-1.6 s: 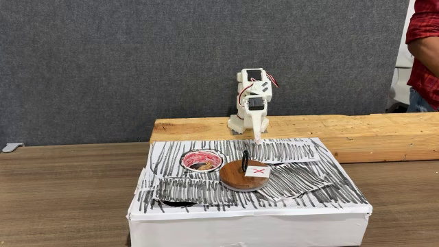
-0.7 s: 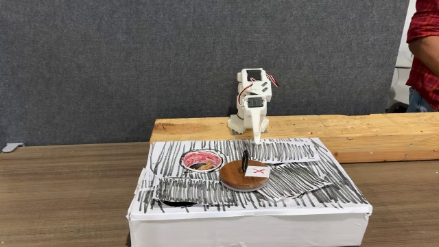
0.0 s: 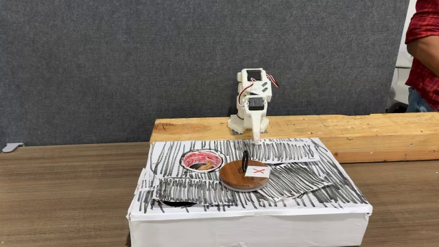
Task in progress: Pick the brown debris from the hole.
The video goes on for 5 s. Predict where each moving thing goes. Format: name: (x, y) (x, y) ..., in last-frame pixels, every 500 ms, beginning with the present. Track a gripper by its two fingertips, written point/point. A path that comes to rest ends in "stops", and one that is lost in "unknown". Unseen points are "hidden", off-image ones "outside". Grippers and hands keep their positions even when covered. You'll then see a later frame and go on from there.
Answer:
white robot gripper: (257, 144)/(257, 141) (235, 133)/(236, 131) (213, 122)/(216, 121) (204, 129)/(207, 128) (200, 143)/(203, 141) (203, 143)/(206, 141) (205, 143)/(208, 141) (205, 149)/(207, 146) (205, 155)/(207, 151) (206, 161)/(207, 156) (205, 163)/(207, 156)

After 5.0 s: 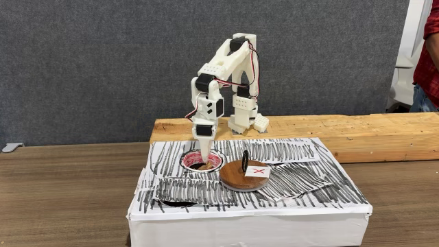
brown debris: (206, 167) (206, 168) (205, 168) (205, 169) (204, 169) (203, 169) (202, 169) (202, 169) (202, 169) (202, 167) (202, 157)
white robot gripper: (205, 163)/(207, 156) (206, 165)/(208, 159) (207, 167)/(209, 161) (208, 169)/(209, 164) (206, 170)/(208, 165) (205, 171)/(207, 166) (204, 173)/(207, 167) (206, 176)/(208, 170) (208, 176)/(209, 170) (209, 172)/(210, 169) (208, 159)/(210, 157)

